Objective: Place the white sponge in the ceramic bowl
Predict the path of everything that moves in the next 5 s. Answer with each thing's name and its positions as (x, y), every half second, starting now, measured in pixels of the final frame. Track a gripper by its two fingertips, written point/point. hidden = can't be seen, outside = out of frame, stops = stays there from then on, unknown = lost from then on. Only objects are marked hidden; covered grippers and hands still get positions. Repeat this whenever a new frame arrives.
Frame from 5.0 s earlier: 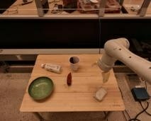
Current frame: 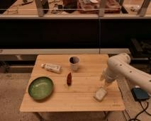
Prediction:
robot's right gripper: (104, 87)/(100, 79) (104, 89)/(99, 81) (103, 89)/(99, 81) (103, 89)/(99, 81) (102, 88)/(98, 80) (101, 88)/(97, 80) (101, 90)/(97, 81) (101, 89)/(97, 81) (99, 89)/(95, 81) stops

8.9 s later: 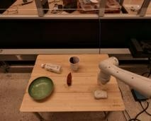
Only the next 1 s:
robot's right gripper: (101, 89)/(96, 81) (104, 93)/(96, 79) (109, 96)/(100, 82)

